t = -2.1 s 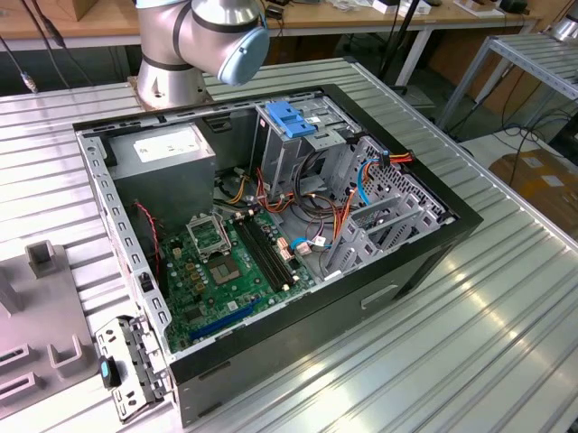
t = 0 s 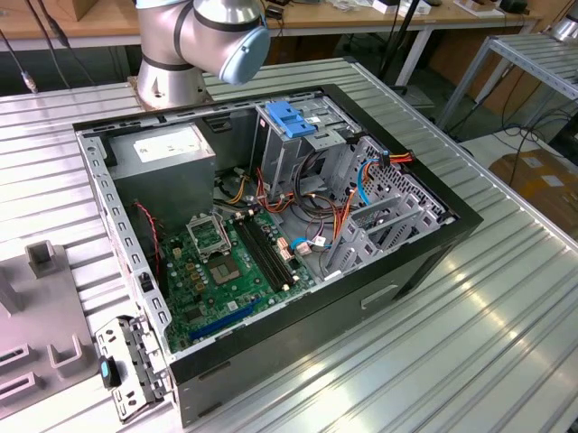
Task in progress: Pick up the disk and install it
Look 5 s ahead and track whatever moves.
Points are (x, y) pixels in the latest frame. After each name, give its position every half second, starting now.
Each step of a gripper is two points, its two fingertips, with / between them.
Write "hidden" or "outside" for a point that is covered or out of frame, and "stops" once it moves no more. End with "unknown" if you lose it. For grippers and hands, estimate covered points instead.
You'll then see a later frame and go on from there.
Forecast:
hard disk in blue caddy: hidden hidden hidden hidden hidden hidden (0, 79) (3, 78) (6, 77) (9, 76) (12, 75)

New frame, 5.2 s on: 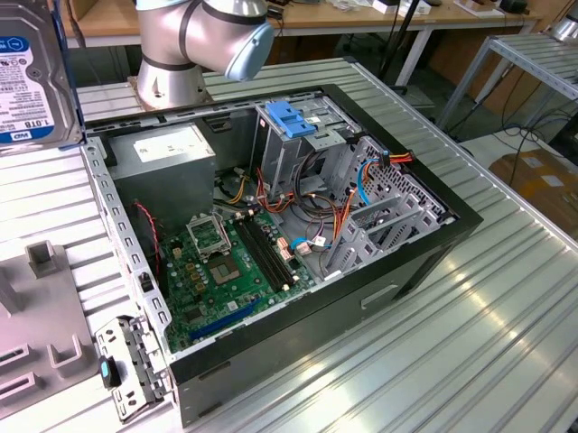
hard disk in blue caddy: (13, 75) (21, 75) (30, 75) (39, 76) (48, 76) (54, 78) (59, 80) (65, 83) (71, 84) (80, 86) (91, 87)
gripper: outside outside outside outside outside outside outside/(5, 67) (6, 50)/(12, 69) (13, 51)/(19, 70) (25, 53)/(31, 72) (38, 54)/(44, 73)

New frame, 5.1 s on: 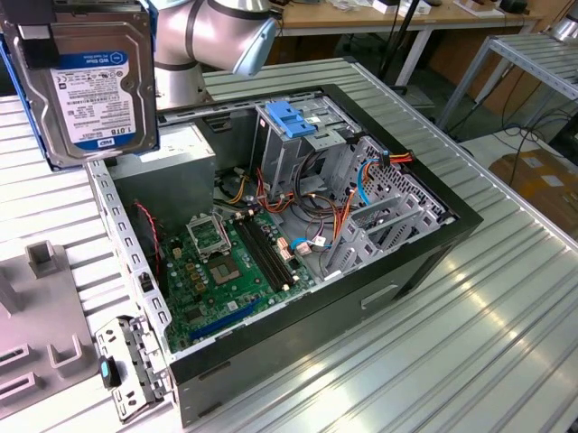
hard disk in blue caddy: (93, 88) (102, 88) (109, 88) (123, 88) (145, 87) (172, 87) (187, 86) (204, 85) (219, 84) (225, 83) (228, 84)
gripper: (42, 54)/(49, 73) (55, 54)/(62, 73) (65, 54)/(72, 72) (74, 55)/(82, 74) (107, 55)/(116, 73) (129, 55)/(139, 72) (150, 55)/(161, 72) (170, 55)/(181, 71) (188, 54)/(200, 70) (196, 54)/(207, 69) (196, 54)/(208, 69)

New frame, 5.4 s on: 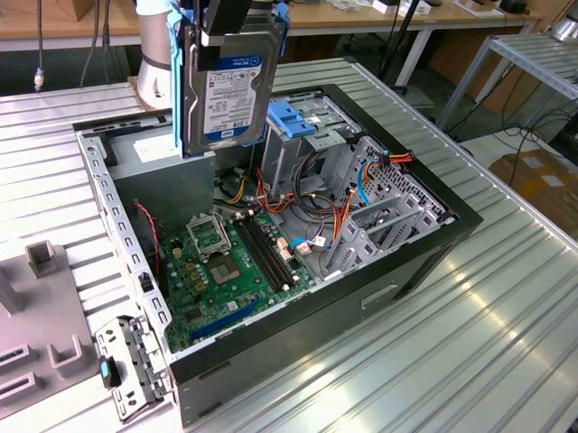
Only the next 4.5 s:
hard disk in blue caddy: (228, 85) (230, 86) (231, 88) (232, 89) (234, 92) (237, 94) (239, 95) (242, 97) stops
gripper: (197, 55)/(209, 70) (198, 57)/(210, 73) (200, 59)/(211, 74) (201, 60)/(213, 76) (203, 63)/(215, 79) (205, 65)/(217, 81) (208, 66)/(221, 83) (211, 68)/(224, 84) (213, 69)/(226, 86) (216, 71)/(229, 87)

